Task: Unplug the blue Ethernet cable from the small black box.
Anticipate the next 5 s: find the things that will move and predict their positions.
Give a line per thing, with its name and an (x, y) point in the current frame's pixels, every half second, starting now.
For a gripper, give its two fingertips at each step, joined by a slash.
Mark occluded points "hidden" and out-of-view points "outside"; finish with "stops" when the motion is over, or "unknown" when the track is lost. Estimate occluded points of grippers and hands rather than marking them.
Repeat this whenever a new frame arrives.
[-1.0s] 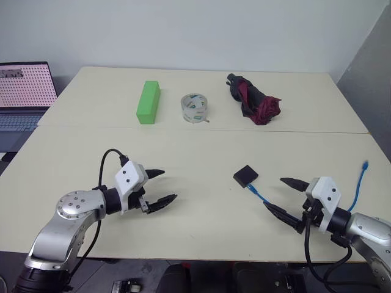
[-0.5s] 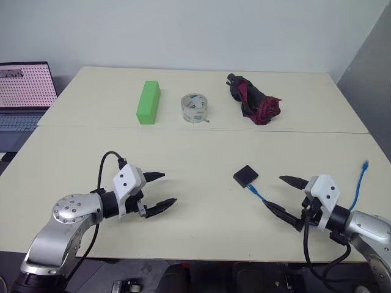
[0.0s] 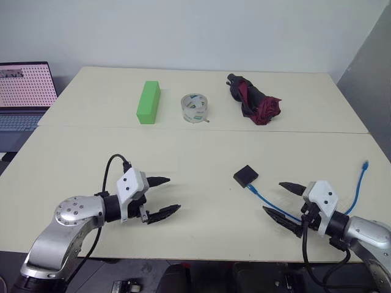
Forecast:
small black box: (246, 176) (246, 176) (239, 174) (223, 170) (206, 171) (204, 175) (203, 179) (204, 183) (206, 182) (207, 183) (204, 187)
blue Ethernet cable: (320, 212) (320, 212) (316, 207) (306, 195) (295, 186) (294, 186) (293, 186) (294, 186) (295, 187) (295, 187) (297, 190)
left gripper: (170, 179)/(181, 206) (185, 189)/(191, 219) (191, 183)/(197, 210) (196, 173)/(204, 194) (201, 165)/(209, 180) (203, 169)/(208, 181) (205, 173)/(207, 182) (208, 177)/(208, 184) (210, 177)/(210, 184) (212, 178)/(211, 185) (209, 183)/(208, 190)
right gripper: (279, 183)/(263, 206) (265, 184)/(250, 200) (251, 182)/(242, 189) (236, 178)/(232, 178) (221, 178)/(221, 172) (221, 182)/(220, 173) (221, 186)/(219, 174) (222, 190)/(220, 179) (219, 185)/(217, 190) (219, 185)/(216, 193) (222, 186)/(221, 191)

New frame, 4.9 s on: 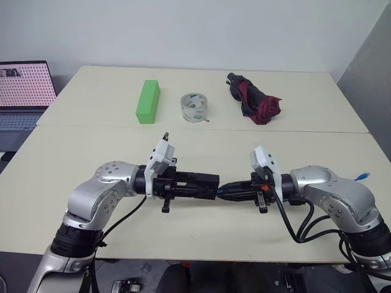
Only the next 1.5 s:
small black box: (206, 186) (195, 191) (193, 176) (165, 146)
blue Ethernet cable: (294, 190) (306, 192) (320, 176) (319, 176)
left gripper: (211, 182)/(210, 189) (200, 187)/(199, 195) (197, 172)/(198, 178) (168, 142)/(171, 143)
right gripper: (219, 189)/(217, 195) (236, 174)/(235, 178) (258, 145)/(255, 149) (232, 149)/(226, 172)

